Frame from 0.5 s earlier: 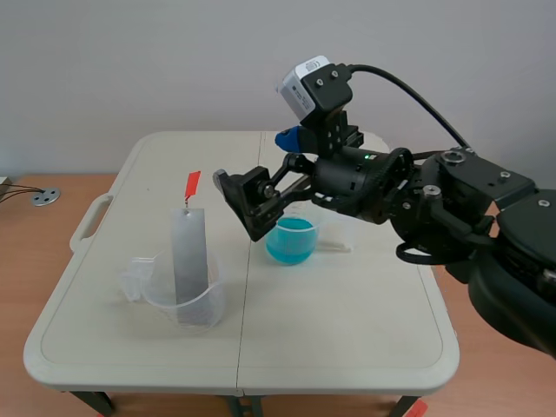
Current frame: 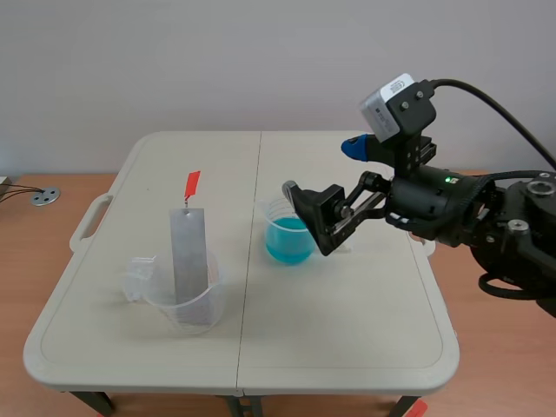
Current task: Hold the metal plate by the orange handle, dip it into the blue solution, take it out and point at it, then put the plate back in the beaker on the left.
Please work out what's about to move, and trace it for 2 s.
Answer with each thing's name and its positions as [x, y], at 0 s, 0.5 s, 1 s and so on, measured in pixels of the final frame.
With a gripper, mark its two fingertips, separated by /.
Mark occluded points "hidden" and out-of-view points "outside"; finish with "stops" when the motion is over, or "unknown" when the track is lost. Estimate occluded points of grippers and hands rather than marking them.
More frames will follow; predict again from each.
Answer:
robot's left gripper: outside outside outside/[25, 329] outside/[79, 318] outside/[93, 272]
robot's right gripper: [295, 184]/[350, 149] [314, 192]/[378, 149] [340, 230]/[411, 186] [340, 236]/[410, 190] [340, 240]/[409, 194]

